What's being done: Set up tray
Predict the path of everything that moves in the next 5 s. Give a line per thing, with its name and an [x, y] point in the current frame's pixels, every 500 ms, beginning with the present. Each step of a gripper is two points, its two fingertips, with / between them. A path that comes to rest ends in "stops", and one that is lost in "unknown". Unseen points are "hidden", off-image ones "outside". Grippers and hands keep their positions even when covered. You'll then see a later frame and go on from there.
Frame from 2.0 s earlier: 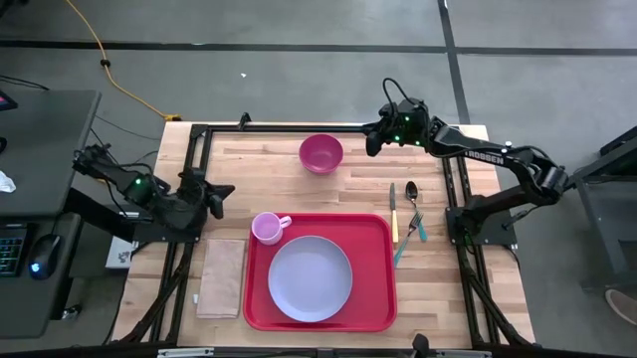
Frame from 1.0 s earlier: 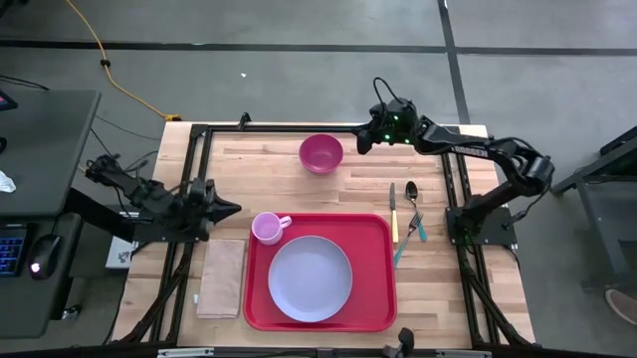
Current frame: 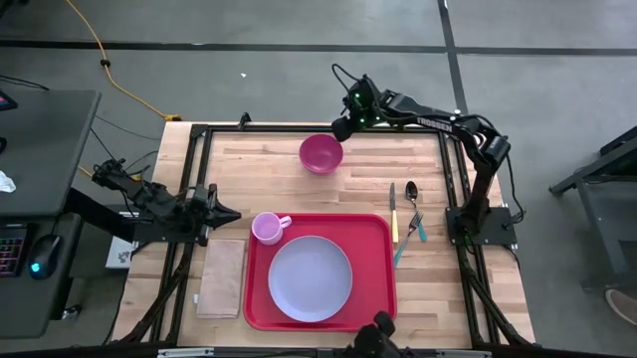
magenta bowl: [320, 153] [320, 153] [320, 153] [320, 153] [320, 153] [320, 153] [324, 158] [324, 159] [324, 161] [323, 163] [315, 170]
robot's right gripper: [337, 128]/[341, 126] [333, 137]/[339, 134] [336, 143]/[342, 139] [336, 147]/[341, 143] [336, 151]/[341, 147] [336, 148]/[339, 146] [338, 145]/[338, 145] [337, 146]/[337, 146] [336, 144]/[336, 144] [335, 148]/[335, 148] [327, 156]/[327, 156]

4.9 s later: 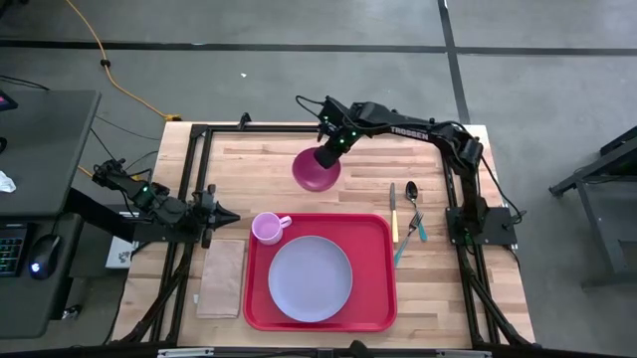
magenta bowl: [316, 169] [314, 173] [315, 179] [316, 196] [318, 212] [320, 229] [311, 242] [302, 256] [301, 256] [301, 263] [304, 271]
robot's left gripper: [239, 217]/[239, 219] [245, 225]/[244, 227] [244, 229]/[243, 231] [244, 230]/[243, 232] [243, 231]/[243, 233] [242, 235]/[242, 237] [240, 242]/[239, 244] [237, 247]/[236, 250] [236, 250]/[234, 252] stops
robot's right gripper: [328, 154]/[328, 154] [325, 157]/[325, 157] [325, 163]/[325, 163] [324, 179]/[324, 179] [326, 190]/[326, 190] [327, 209]/[327, 209] [319, 231]/[319, 231] [314, 233]/[314, 233] [315, 234]/[315, 234] [316, 241]/[316, 241] [319, 251]/[319, 251]

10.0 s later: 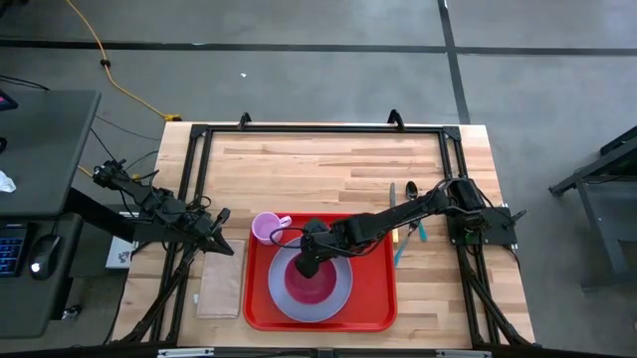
robot's right gripper: [307, 253]/[311, 249] [304, 253]/[307, 250] [305, 249]/[308, 246] [298, 245]/[301, 242] [294, 232]/[297, 229] [298, 215]/[301, 211] [315, 194]/[318, 190] [346, 174]/[349, 169] [376, 177]/[380, 172] [384, 185]/[388, 180] [385, 189]/[388, 185]

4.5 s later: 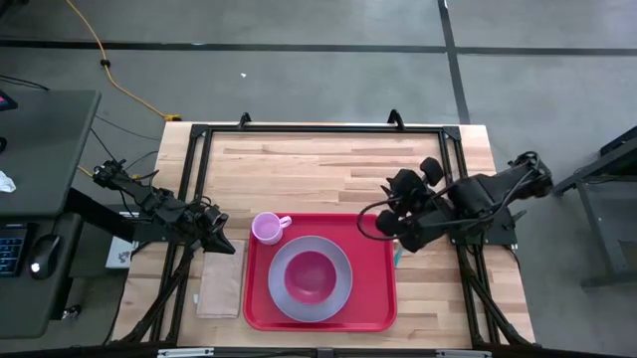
robot's left gripper: [234, 252]/[233, 253] [235, 250]/[234, 251] [239, 240]/[239, 241] [240, 240]/[239, 240] [234, 243]/[233, 243] [226, 239]/[226, 240] [213, 249]/[214, 249] [210, 252]/[211, 252] [211, 253]/[213, 253] [213, 254]/[215, 255] [211, 258]/[213, 258]
robot's right gripper: [384, 185]/[388, 180] [385, 189]/[388, 185] [387, 192]/[389, 188] [391, 196]/[392, 192] [392, 197]/[393, 193] [390, 198]/[391, 195] [390, 201]/[391, 198] [401, 194]/[401, 190] stops

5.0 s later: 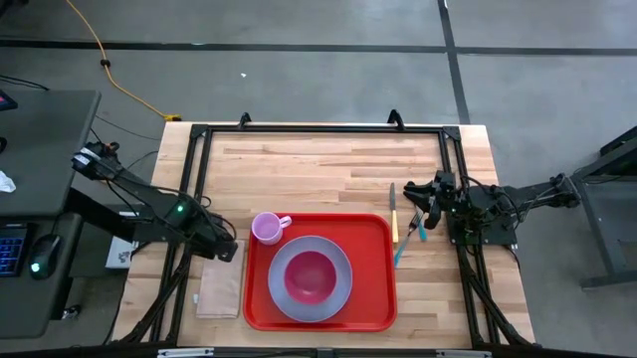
robot's left gripper: [211, 258]/[213, 258] [207, 255]/[209, 256] [205, 255]/[207, 256] [202, 256]/[208, 257] [199, 258]/[210, 262] [201, 269]/[212, 271] [202, 270]/[212, 271] [199, 270]/[209, 270] [207, 274]/[216, 274] [214, 271]/[217, 272] [215, 271]/[215, 271]

